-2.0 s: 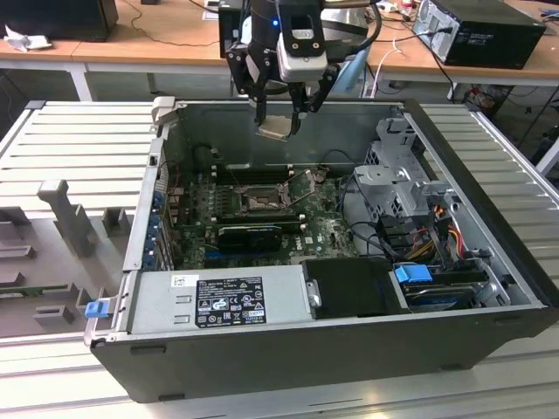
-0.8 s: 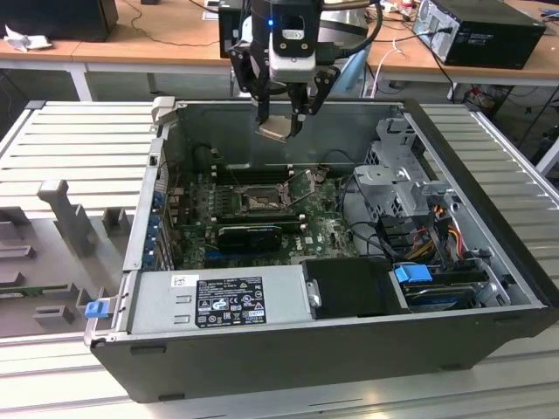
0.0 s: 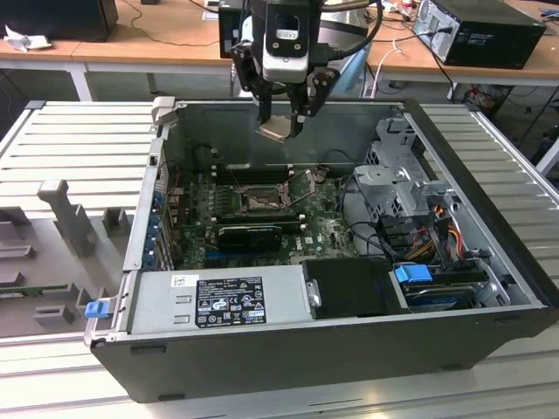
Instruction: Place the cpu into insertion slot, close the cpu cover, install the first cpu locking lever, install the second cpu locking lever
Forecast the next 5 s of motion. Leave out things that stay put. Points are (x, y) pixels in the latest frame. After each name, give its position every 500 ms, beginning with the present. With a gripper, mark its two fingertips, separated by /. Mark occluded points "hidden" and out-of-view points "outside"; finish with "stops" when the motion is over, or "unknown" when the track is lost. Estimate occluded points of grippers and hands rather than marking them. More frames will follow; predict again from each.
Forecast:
square silver CPU: (277, 128) (277, 129) (278, 129) (278, 130) (279, 130) (279, 131) (279, 131) (280, 133) (281, 134) (281, 137) (282, 140)
gripper: (294, 136)/(267, 125) (294, 137)/(268, 125) (294, 138)/(269, 125) (294, 138)/(270, 125) (294, 139)/(271, 125) (294, 141)/(272, 126) (294, 143)/(274, 127) (293, 145)/(276, 128) (292, 147)/(277, 130) (291, 150)/(279, 131) (290, 152)/(281, 133)

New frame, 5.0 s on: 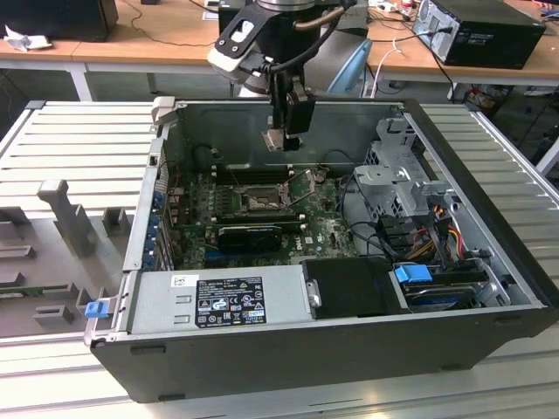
square silver CPU: (282, 140) (282, 142) (281, 146) (279, 150) (277, 154) (275, 157) (273, 160) (271, 163) (269, 166) (266, 172) (265, 178)
gripper: (290, 152)/(281, 133) (289, 154)/(283, 135) (286, 159)/(282, 140) (284, 162)/(280, 144) (281, 166)/(277, 147) (278, 170)/(274, 151) (276, 172)/(272, 154) (273, 175)/(270, 157) (271, 179)/(267, 161) (268, 185)/(265, 167) (267, 189)/(264, 172)

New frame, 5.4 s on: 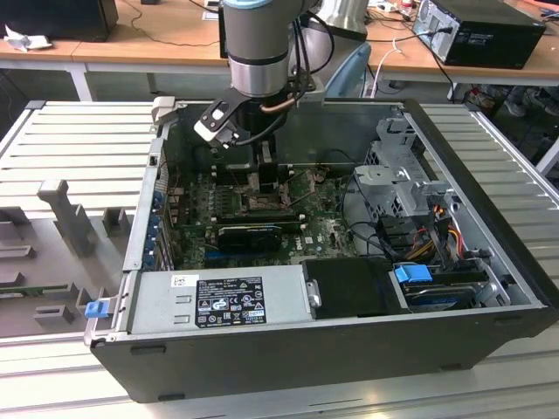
square silver CPU: (264, 182) (263, 187) (263, 191) (263, 193) (263, 194) stops
gripper: (266, 193)/(263, 176) (265, 200)/(262, 182) (264, 204)/(262, 187) (264, 206)/(262, 188) (264, 209)/(262, 191) (264, 210)/(262, 192) (265, 210)/(263, 192) (265, 211)/(263, 193) (265, 211)/(263, 193) (265, 212)/(263, 191) (265, 207)/(263, 192)

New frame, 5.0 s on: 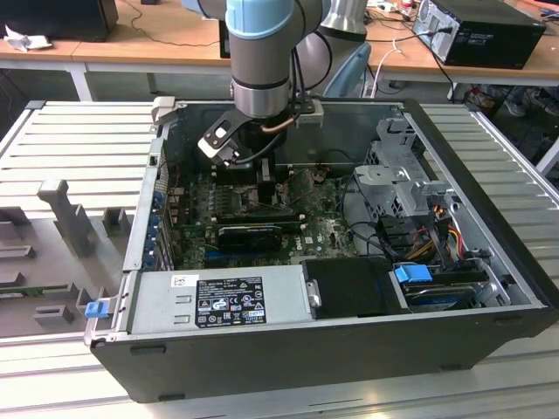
gripper: (265, 207)/(263, 192) (265, 203)/(264, 195) (264, 198)/(264, 198) (265, 196)/(265, 196) (267, 195)/(267, 195) (274, 195)/(274, 195) (275, 188)/(275, 188) (280, 178)/(280, 178) (299, 178)/(299, 178) (314, 178)/(314, 178) (318, 179)/(318, 179)

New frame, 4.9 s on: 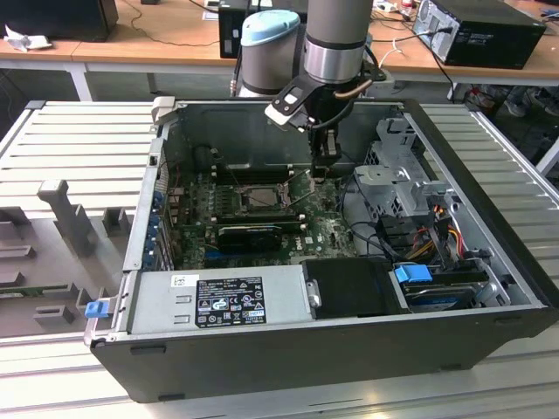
metal CPU socket cover: (299, 187) (299, 187) (299, 187) (294, 186) (289, 186) (284, 186) (278, 190) (271, 194) (265, 197) stops
gripper: (318, 179)/(318, 179) (322, 179)/(322, 179) (324, 181)/(324, 181) (317, 182)/(317, 182) (310, 183)/(310, 182) (301, 183)/(301, 183) (295, 183)/(295, 183) (286, 184)/(285, 184) (280, 187)/(280, 187) (270, 191)/(270, 191) (266, 191)/(266, 191)

